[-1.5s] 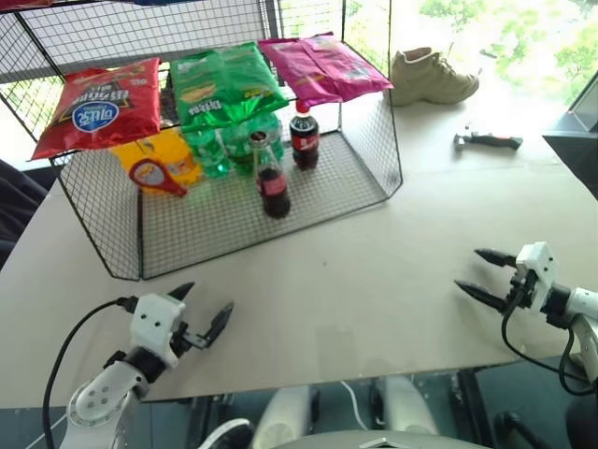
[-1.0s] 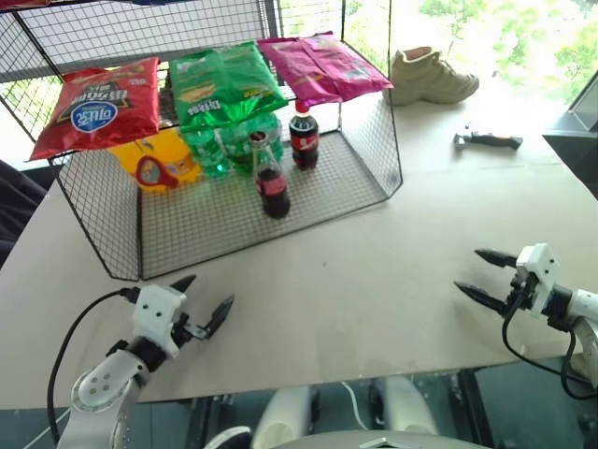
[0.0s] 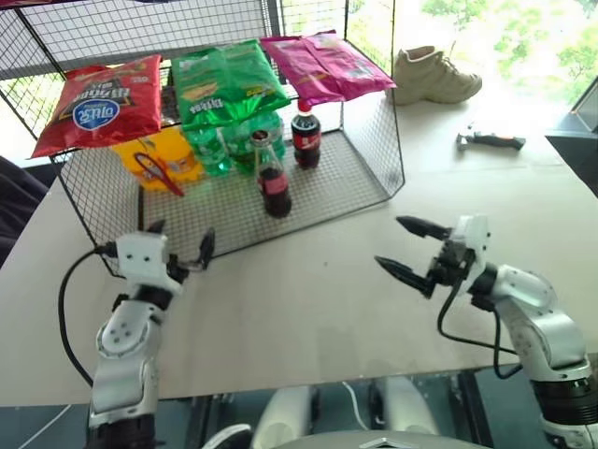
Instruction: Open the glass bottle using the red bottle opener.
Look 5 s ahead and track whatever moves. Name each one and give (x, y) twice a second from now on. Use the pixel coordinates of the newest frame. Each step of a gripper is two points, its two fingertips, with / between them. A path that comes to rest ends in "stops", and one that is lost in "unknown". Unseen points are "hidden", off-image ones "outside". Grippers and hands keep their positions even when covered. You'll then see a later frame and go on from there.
red bottle opener: (157, 173) (157, 173) (156, 174) (161, 172) (174, 169) (179, 166) (285, 205) (318, 226) (330, 239) (337, 243) (369, 217)
left gripper: (164, 220)/(212, 228) (160, 201)/(193, 207) (155, 182)/(175, 185) (156, 166)/(163, 167) (172, 166)/(178, 166) (179, 159)/(186, 162) (283, 199)/(289, 202) (317, 219)/(322, 221) (332, 233)/(336, 236) (322, 230)/(330, 239) (286, 203)/(308, 220)
right gripper: (395, 218)/(375, 257) (385, 209)/(361, 251) (375, 201)/(347, 244) (365, 193)/(335, 238) (363, 191)/(332, 238) (363, 190)/(332, 237) (338, 229)/(323, 269) (326, 256)/(321, 279) (322, 275)/(322, 282) (329, 275)/(328, 281) (359, 241)/(356, 246)

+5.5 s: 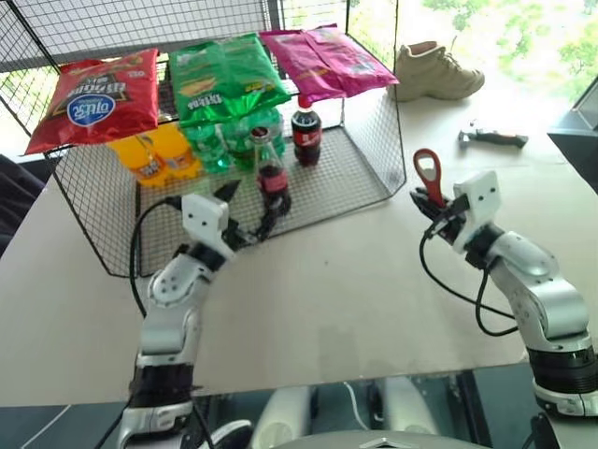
red bottle opener: (429, 176) (428, 175) (427, 175) (427, 173) (424, 170) (424, 170) (422, 169) (421, 170) (407, 169) (363, 168) (334, 191)
glass cola bottle: (271, 176) (270, 177) (269, 177) (292, 202) (309, 221) stops
red metal bottle cap: (259, 133) (258, 133) (257, 134) (285, 161) (309, 180) (310, 183) (305, 187) stops
left gripper: (239, 181)/(282, 198) (249, 173)/(288, 187) (258, 166)/(295, 176) (289, 193)/(322, 206) (307, 203)/(342, 225) (309, 187)/(345, 219) (312, 179)/(345, 213) (316, 180)/(343, 209) (318, 178)/(335, 195) stops
right gripper: (416, 188)/(410, 193) (415, 188)/(409, 192) (413, 187)/(408, 191) (414, 185)/(407, 189) (412, 181)/(406, 186) (412, 181)/(405, 185) (410, 180)/(404, 183) (409, 181)/(403, 185) (397, 181)/(392, 186) (360, 176)/(355, 181) (337, 181)/(335, 188)

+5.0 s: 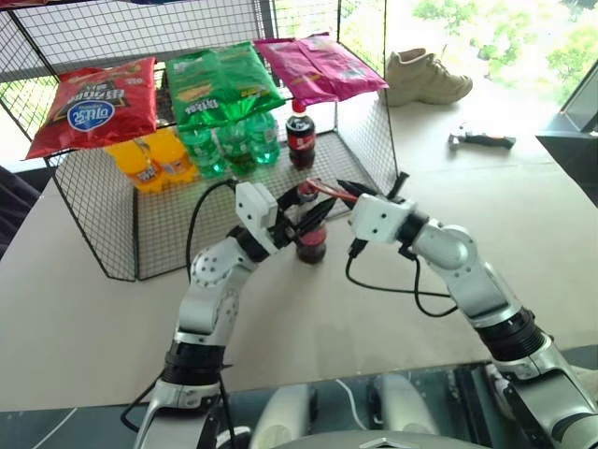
red bottle opener: (334, 191) (357, 160) (361, 157) (362, 159) (355, 167) (326, 188) (316, 190) (314, 189) (317, 185) (323, 177) (327, 166)
red metal bottle cap: (306, 189) (303, 188) (303, 189) (303, 189) (302, 188) (300, 189) (300, 189) (299, 189) (303, 188) (310, 185) (315, 213)
left gripper: (319, 180)/(336, 197) (307, 192)/(340, 218) (305, 189)/(339, 218) (308, 181)/(339, 207) (308, 185)/(335, 203) (306, 187)/(334, 204) (304, 187)/(333, 205) (303, 188)/(332, 204) (305, 187)/(334, 203) (310, 185)/(338, 200) (307, 186)/(338, 207)
right gripper: (337, 181)/(335, 188) (361, 153)/(356, 161) (365, 153)/(359, 161) (366, 156)/(360, 164) (359, 161)/(355, 169) (332, 173)/(330, 182) (320, 171)/(318, 179) (316, 167)/(314, 176) (318, 158)/(317, 166) (323, 145)/(323, 153) (326, 136)/(326, 144)

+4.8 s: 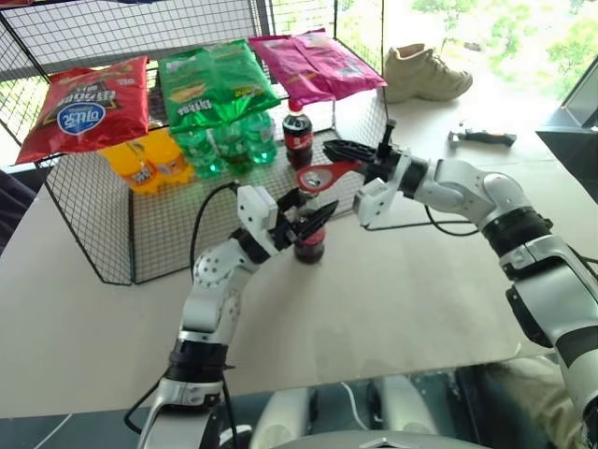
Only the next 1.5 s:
red bottle opener: (324, 175) (332, 153) (339, 151) (369, 168)
red metal bottle cap: (312, 183) (318, 258) (317, 336) (320, 364)
left gripper: (310, 185)/(338, 200) (302, 188)/(338, 217) (295, 196)/(334, 225) (291, 215)/(325, 246)
right gripper: (323, 142)/(323, 151) (331, 126)/(330, 133) (341, 129)/(338, 137) (367, 159)/(362, 167)

